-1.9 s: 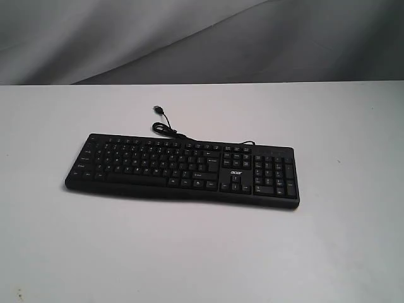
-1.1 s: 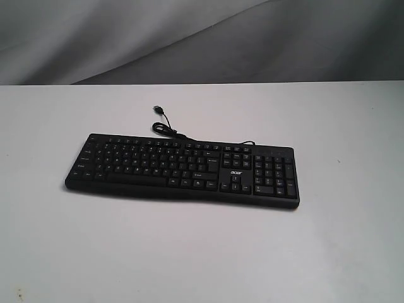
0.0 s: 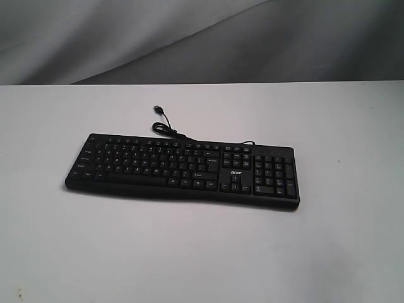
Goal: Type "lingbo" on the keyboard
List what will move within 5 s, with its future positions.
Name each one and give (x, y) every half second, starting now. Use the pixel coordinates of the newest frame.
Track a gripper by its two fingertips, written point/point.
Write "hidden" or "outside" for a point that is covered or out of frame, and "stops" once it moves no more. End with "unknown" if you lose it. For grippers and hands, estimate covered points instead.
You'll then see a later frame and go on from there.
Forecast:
robot's right gripper: outside (256, 119)/(256, 119) (155, 157)/(155, 157) (158, 149)/(158, 149) (169, 162)/(169, 162) (170, 161)/(170, 161) (170, 162)/(170, 162) (163, 149)/(163, 149) (160, 154)/(160, 154) (160, 150)/(160, 150) (160, 150)/(160, 150)

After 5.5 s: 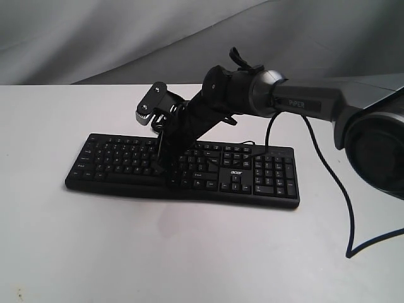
robot's right gripper: (160, 150)/(160, 150) (160, 152)/(160, 152) (159, 154)/(159, 154) (142, 166)/(142, 166) (143, 165)/(143, 165) (143, 168)/(143, 168) (136, 154)/(136, 154) (128, 155)/(128, 155) (130, 155)/(130, 155) (132, 160)/(132, 160) (132, 161)/(132, 161)

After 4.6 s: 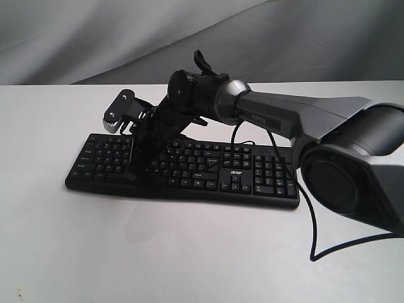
robot's right gripper: (132, 160)/(132, 160) (132, 160)/(132, 160) (133, 163)/(133, 163) (134, 168)/(134, 168) (140, 158)/(140, 158) (169, 157)/(169, 157) (167, 153)/(167, 153) (167, 153)/(167, 153) (168, 153)/(168, 153) (169, 152)/(169, 152) (161, 96)/(161, 96)

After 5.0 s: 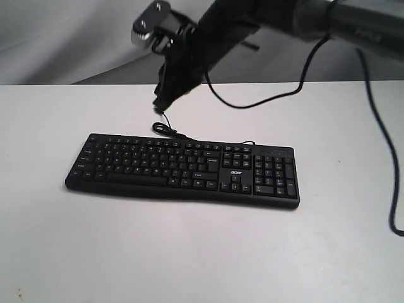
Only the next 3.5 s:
robot's right gripper: (161, 96)/(161, 96) outside outside outside outside outside outside outside

